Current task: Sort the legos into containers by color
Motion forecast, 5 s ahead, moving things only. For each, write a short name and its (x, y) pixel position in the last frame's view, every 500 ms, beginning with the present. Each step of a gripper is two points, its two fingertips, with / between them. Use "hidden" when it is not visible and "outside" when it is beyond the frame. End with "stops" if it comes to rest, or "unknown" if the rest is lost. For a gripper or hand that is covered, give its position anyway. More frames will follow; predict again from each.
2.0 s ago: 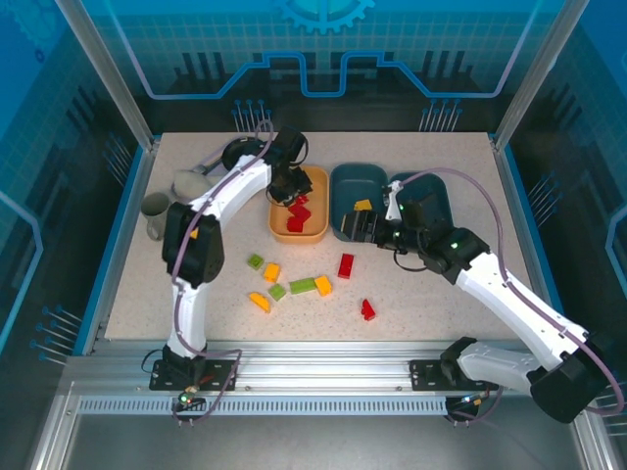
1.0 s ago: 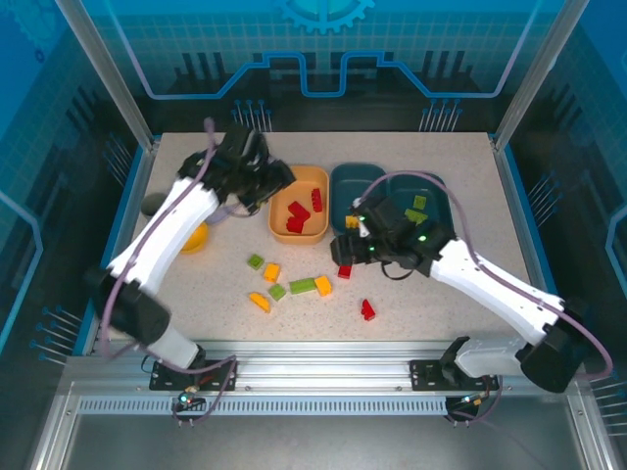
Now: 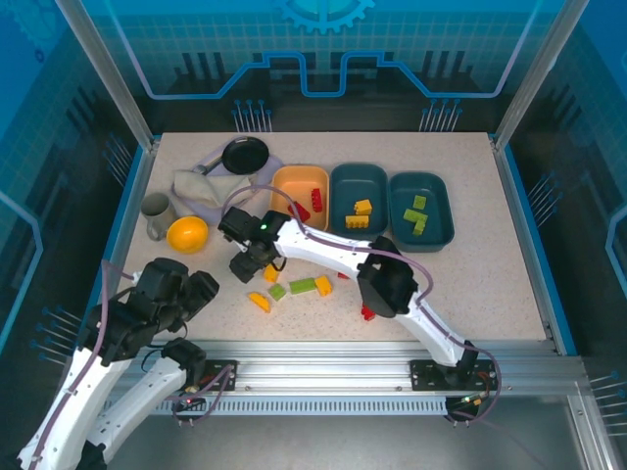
robot's left gripper: (189, 306)/(211, 285) (188, 306)/(210, 286) (191, 306)/(213, 286) (247, 263)/(270, 250) (286, 248)/(310, 238) (289, 249)/(313, 240) (292, 253)/(316, 245) (328, 262)/(355, 264) (328, 269)/(349, 273) (335, 265)/(345, 267) (291, 202)/(302, 198)
robot's right gripper: (245, 272)/(266, 253) (252, 270)/(265, 258) (255, 265)/(263, 258) (356, 185)/(367, 184) (406, 197)/(414, 201) (398, 197)/(410, 203) (397, 178)/(416, 186) (385, 264)/(407, 269) (398, 281)/(419, 287) (398, 284)/(420, 290) (371, 265)/(393, 268)

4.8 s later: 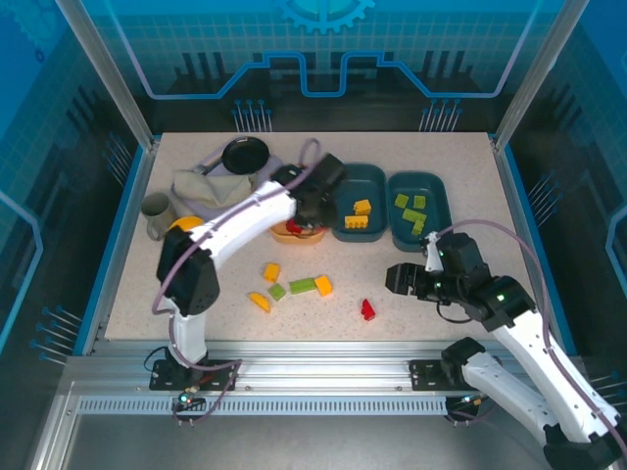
long green lego brick: (303, 285) (303, 285) (303, 285) (303, 285) (303, 285) (303, 285) (307, 280) (311, 274) hidden (433, 224) (431, 230)
robot's left gripper: (315, 225)/(327, 224) (294, 192)/(303, 187) (292, 196)/(307, 187) (274, 182)/(294, 167) (217, 280)/(238, 261) (210, 293)/(231, 274) (210, 290)/(232, 271) (213, 285)/(234, 266) (238, 270)/(258, 254) (302, 245)/(324, 235) (304, 245)/(327, 235)
robot's right gripper: (387, 278)/(409, 282) (358, 250)/(380, 253) (359, 249)/(381, 252) (341, 255)/(365, 251) (296, 294)/(314, 271) (299, 297)/(312, 271) (305, 277)/(315, 264) (307, 275)/(314, 267) (318, 238)/(327, 231) (421, 218)/(431, 220) (423, 227)/(438, 231)

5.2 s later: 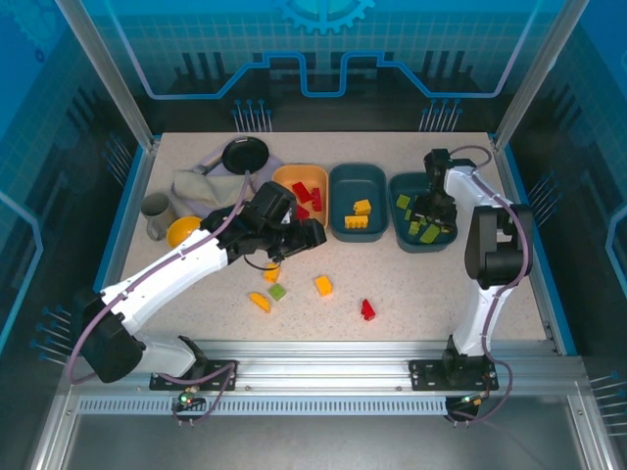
yellow lego brick: (271, 272) (271, 272) (271, 272) (273, 272) (296, 222) (344, 192) (347, 206) stops
robot's left gripper: (298, 250)/(322, 240) (258, 258)/(284, 248) (262, 269)/(286, 271) (269, 270)/(280, 271) (292, 219)/(303, 218) (338, 189)/(349, 188) (337, 198)/(355, 195) (329, 185)/(352, 179) (268, 273)/(291, 264) (258, 295)/(279, 284) (248, 286)/(269, 275)
robot's right gripper: (418, 224)/(440, 229) (354, 219)/(380, 219) (329, 280)/(353, 276) (332, 277)/(356, 275) (370, 223)/(396, 229) (378, 196)/(402, 210) (381, 205)/(405, 219) (373, 240)/(401, 245) (360, 316)/(387, 306) (363, 320)/(378, 314) (342, 288)/(350, 285)

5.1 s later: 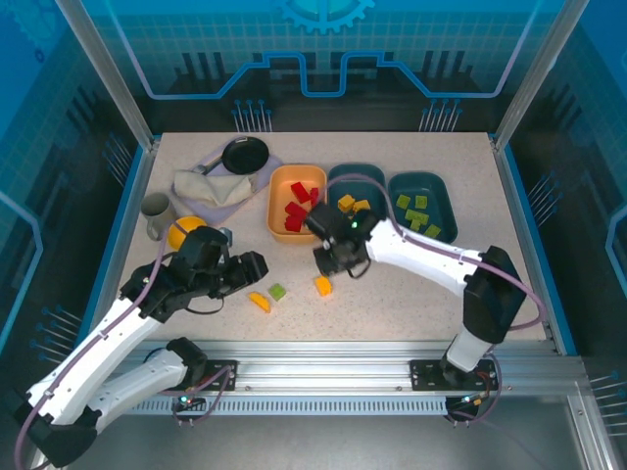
curved yellow lego brick: (260, 302) (260, 302) (260, 302) (260, 302) (260, 302) (260, 302) (259, 302) (263, 292) (301, 230) (362, 211) (374, 221)
robot's left gripper: (243, 279)/(264, 268) (236, 277)/(258, 265) (232, 283)/(254, 271) (247, 288)/(272, 280) (256, 283)/(280, 275) (238, 305)/(261, 289) (249, 312)/(263, 297) (252, 305)/(258, 298) (299, 228)/(306, 223) (361, 209)/(368, 206) (366, 216)/(382, 209)
robot's right gripper: (328, 268)/(336, 265) (287, 207)/(294, 207) (279, 196)/(294, 198) (304, 200)/(323, 200) (340, 285)/(360, 280) (342, 289)/(362, 284) (334, 294)/(353, 288) (328, 284)/(348, 279) (377, 209)/(397, 218) (390, 207)/(409, 219) (390, 217)/(409, 229)

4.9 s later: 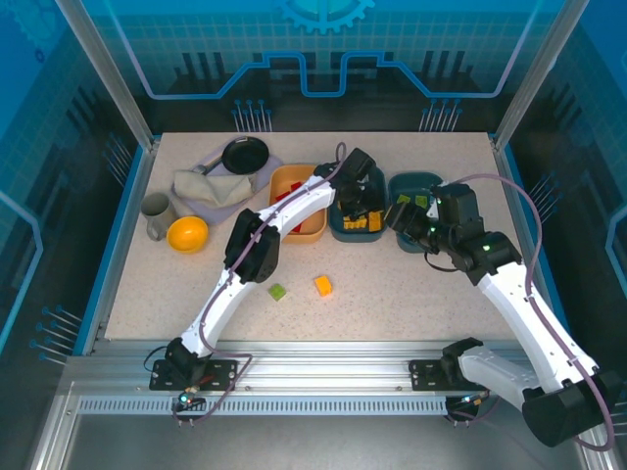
small green lego brick: (277, 292) (277, 292) (277, 292) hidden hidden hidden hidden hidden (400, 226) stops
robot's left gripper: (366, 217)/(380, 212) (342, 197)/(362, 188) (222, 282)/(244, 266) (204, 320)/(225, 301) (210, 318)/(231, 300) (269, 276)/(290, 262) (320, 248)/(342, 238) (320, 247)/(342, 237) (310, 254)/(334, 244) (257, 275)/(277, 258) (241, 295)/(258, 275)
robot's right gripper: (391, 216)/(409, 228) (372, 238)/(394, 241) (284, 294)/(304, 280) (274, 302)/(290, 289) (277, 296)/(285, 289) (384, 214)/(394, 214) (408, 221)/(418, 223) (398, 215)/(409, 219) (399, 203)/(416, 208) (322, 276)/(348, 263) (317, 292)/(332, 284)

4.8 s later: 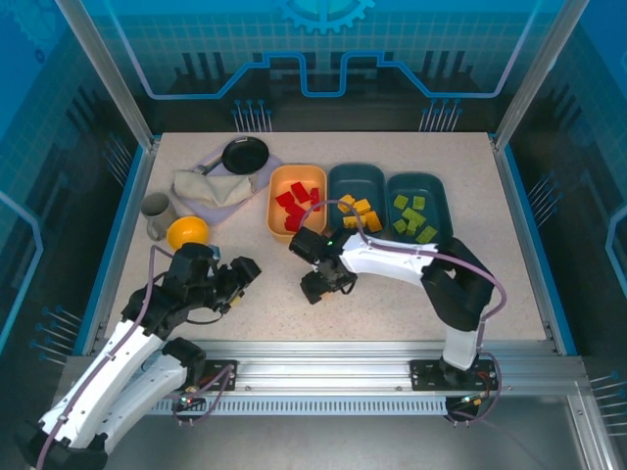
yellow lego brick: (322, 285) hidden hidden (360, 187) stops
yellow bowl: (187, 234) (187, 234) (187, 234) hidden (187, 234) (187, 234) (187, 234) (187, 234) (197, 217) (201, 212) (203, 211)
robot's left gripper: (243, 291)/(259, 272) (241, 295)/(257, 276) (266, 244)/(284, 225) (298, 201)/(315, 182) (298, 198)/(314, 180) (259, 217)/(284, 197) (189, 260)/(226, 248) (182, 267)/(217, 261) (182, 230)/(215, 223) (185, 223)/(218, 218) (195, 220)/(227, 215)
robot's right gripper: (316, 295)/(339, 281) (319, 289)/(328, 284) (349, 188)/(360, 188) (355, 191)/(364, 192) (352, 184)/(372, 185) (356, 184)/(394, 184) (407, 228)/(447, 231) (416, 240)/(451, 241) (409, 220)/(442, 218) stops

